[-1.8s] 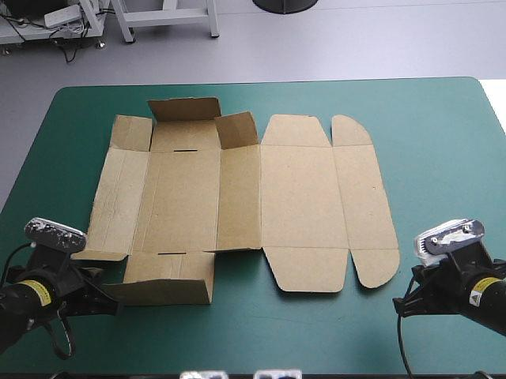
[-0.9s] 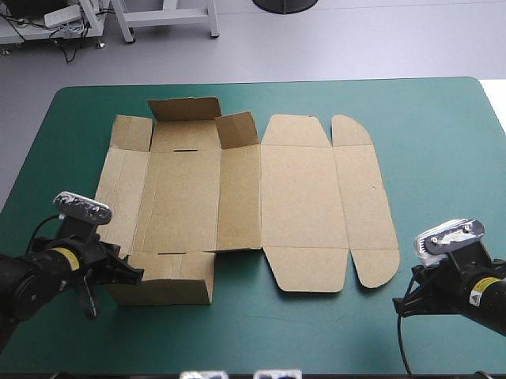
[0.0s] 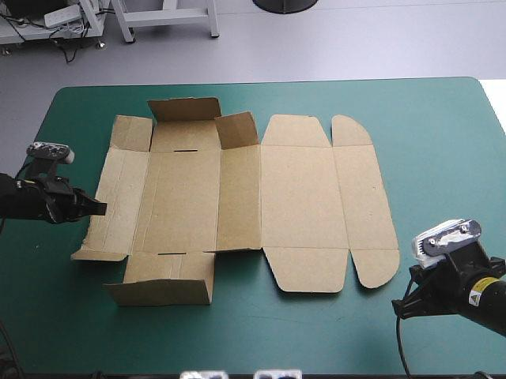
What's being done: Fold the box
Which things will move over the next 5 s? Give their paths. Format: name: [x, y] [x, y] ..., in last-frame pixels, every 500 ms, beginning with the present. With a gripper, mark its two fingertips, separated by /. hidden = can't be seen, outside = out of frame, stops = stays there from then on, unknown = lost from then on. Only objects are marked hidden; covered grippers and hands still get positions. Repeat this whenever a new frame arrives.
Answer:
brown cardboard box: [240, 200] [240, 200] [240, 200] [240, 200] [242, 199] [250, 197] [252, 197] [254, 195] [251, 161] [249, 191] [250, 232]
left gripper: [100, 205]/[97, 208] [73, 195]/[70, 201] [76, 198]/[66, 208] [93, 207]/[71, 222] [119, 204]/[99, 217] [141, 200]/[119, 213] [150, 200]/[131, 212] [144, 204]/[138, 208] [146, 143]/[142, 146] [172, 127]/[170, 125] [199, 131]/[199, 127]
right gripper: [411, 273]/[414, 268] [409, 273]/[411, 267] [408, 272]/[410, 267] [407, 272]/[410, 267] [406, 266]/[408, 261] [406, 266]/[408, 261] [406, 266]/[408, 261] [402, 265]/[404, 259] [400, 260]/[403, 254] [400, 231]/[404, 225] [405, 201]/[410, 195]

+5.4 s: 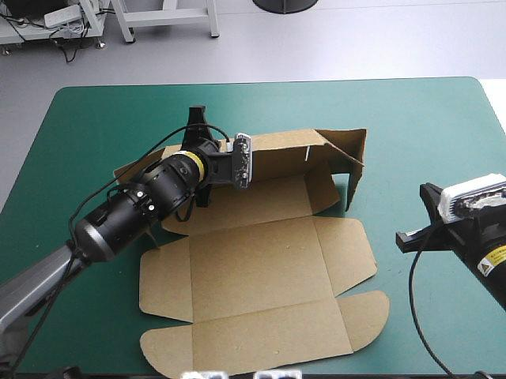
brown cardboard box: [253, 247] [246, 252] [242, 253] [239, 253] [237, 251] [235, 249] [232, 249] [231, 253] [232, 258] [232, 261] [234, 262]
left gripper: [210, 162]/[210, 157] [216, 176]/[216, 171] [214, 176]/[214, 171] [211, 173]/[211, 168] [207, 168]/[207, 163] [205, 165]/[205, 160] [208, 169]/[208, 165] [210, 177]/[210, 172] [210, 180]/[210, 176] [213, 182]/[213, 177] [215, 183]/[216, 178]
right gripper: [421, 189]/[427, 185] [425, 183]/[431, 179] [392, 160]/[396, 156] [351, 135]/[354, 130] [335, 129]/[337, 124] [331, 141]/[333, 138] [324, 175]/[326, 171] [320, 197]/[321, 192] [323, 201]/[323, 194] [316, 219]/[322, 207] [309, 224]/[325, 206]

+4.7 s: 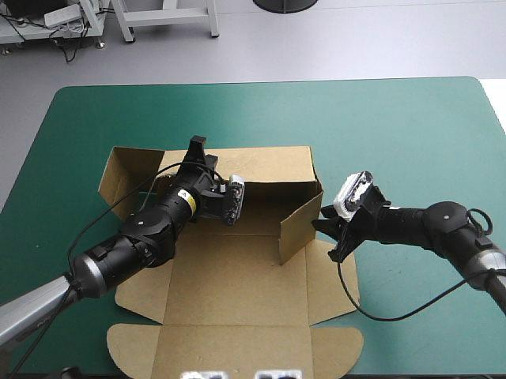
brown cardboard box: [232, 262] [235, 263] [236, 263] [238, 264] [239, 265] [239, 265] [245, 270] [250, 271] [255, 272] [269, 276] [293, 265]
left gripper: [213, 182]/[214, 178] [217, 183]/[217, 179] [219, 184]/[220, 179] [220, 186]/[221, 181] [222, 187]/[223, 182] [221, 187]/[222, 182] [230, 198]/[233, 163] [220, 200]/[225, 168] [204, 199]/[211, 180] [122, 159]/[125, 158] [66, 129]/[64, 135]
right gripper: [312, 224]/[321, 210] [307, 224]/[327, 204] [300, 223]/[329, 198] [287, 216]/[325, 193] [295, 203]/[320, 192] [305, 197]/[316, 192] [303, 194]/[312, 190] [303, 192]/[311, 188] [303, 190]/[311, 186] [319, 194]/[326, 190] [350, 182]/[356, 177]

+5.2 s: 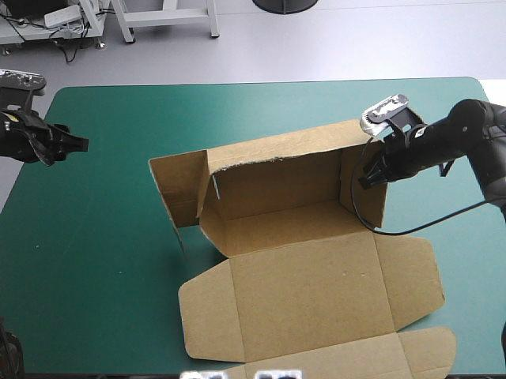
brown cardboard box: [304, 254] [310, 257] [312, 253] [312, 252] [312, 251] [312, 251] [312, 252] [312, 225] [316, 152] [308, 153] [301, 165]
left gripper: [68, 129]/[66, 134] [62, 132]/[60, 138] [65, 134]/[62, 139] [66, 132]/[64, 138] [69, 133]/[67, 139] [75, 144]/[72, 150] [79, 173]/[76, 179] [73, 171]/[71, 177] [86, 151]/[84, 156] [147, 130]/[147, 134] [168, 118]/[168, 122]
right gripper: [364, 169]/[371, 165] [349, 164]/[356, 160] [337, 148]/[349, 145] [331, 147]/[351, 145] [329, 164]/[347, 160] [331, 181]/[349, 174] [327, 170]/[341, 166] [345, 138]/[351, 134] [389, 56]/[393, 51] [385, 53]/[389, 49] [359, 66]/[363, 61]

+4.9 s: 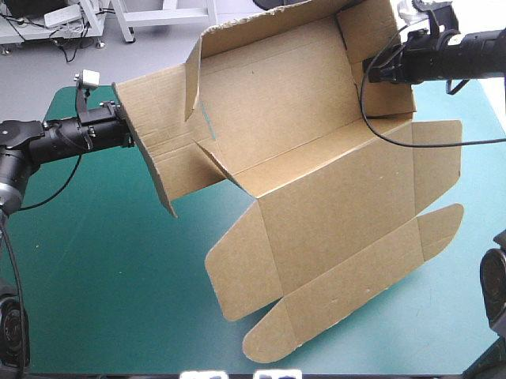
brown cardboard box: [303, 165] [295, 165] [300, 166] [291, 160] [293, 157] [293, 153] [275, 160] [264, 165] [261, 168] [259, 162] [277, 205]
left gripper: [161, 118]/[161, 122] [186, 118]/[186, 122] [201, 115]/[201, 119] [198, 114]/[198, 119] [199, 117]/[199, 123] [200, 121]/[200, 126] [201, 115]/[201, 120] [200, 113]/[199, 118] [198, 113]/[195, 116] [188, 102]/[184, 105] [197, 140]/[194, 142]
right gripper: [364, 66]/[368, 61] [347, 67]/[351, 62] [339, 67]/[344, 62] [331, 66]/[336, 61] [334, 66]/[339, 61] [336, 66]/[341, 61] [318, 74]/[323, 71] [308, 80]/[314, 76] [305, 81]/[310, 77] [303, 77]/[309, 73] [318, 114]/[323, 110]

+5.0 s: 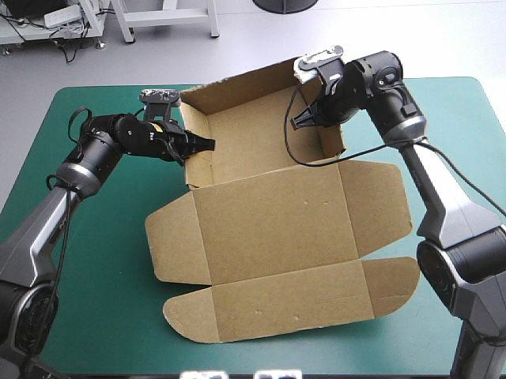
brown cardboard box: [277, 205] [260, 227] [250, 250] [256, 258] [258, 262] stops
left gripper: [197, 140]/[194, 142] [183, 156]/[180, 157] [181, 170]/[177, 171] [191, 178]/[188, 179] [196, 182]/[193, 183] [196, 183]/[192, 184] [203, 190]/[199, 193] [192, 175]/[188, 177] [129, 137]/[125, 141] [44, 237]/[39, 241] [81, 276]/[77, 280]
right gripper: [318, 114]/[323, 111] [308, 143]/[314, 140] [304, 172]/[310, 170] [309, 181]/[315, 179] [312, 187]/[319, 185] [308, 191]/[324, 188] [297, 199]/[337, 192] [307, 172]/[320, 165] [315, 161]/[324, 159] [304, 170]/[312, 168] [291, 186]/[299, 182]

